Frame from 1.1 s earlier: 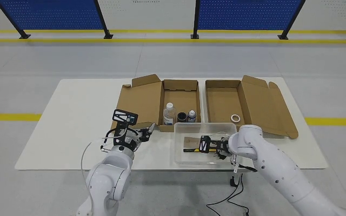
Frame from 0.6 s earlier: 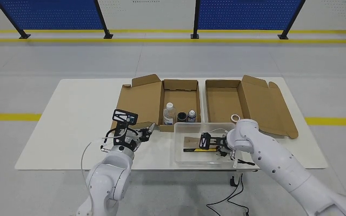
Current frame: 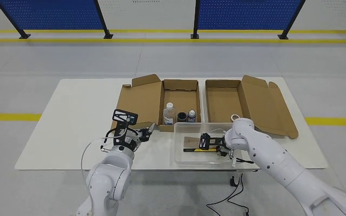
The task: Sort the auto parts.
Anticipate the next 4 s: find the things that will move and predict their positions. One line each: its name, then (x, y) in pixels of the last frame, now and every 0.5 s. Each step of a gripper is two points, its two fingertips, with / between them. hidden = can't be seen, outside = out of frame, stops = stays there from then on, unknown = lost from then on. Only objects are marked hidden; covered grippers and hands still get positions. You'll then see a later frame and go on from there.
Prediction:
hammer with yellow and black handle: (207, 150) (206, 142) (205, 135) (204, 124) (210, 112) (224, 98) (224, 100) (220, 105) (218, 109)
robot's right gripper: (218, 154)/(220, 142) (217, 151)/(218, 144) (211, 145)/(213, 137) (209, 132)/(212, 126) (216, 111)/(222, 107) (227, 100)/(234, 101) (220, 109)/(227, 110) (215, 96)/(235, 100) (240, 76)/(263, 77)

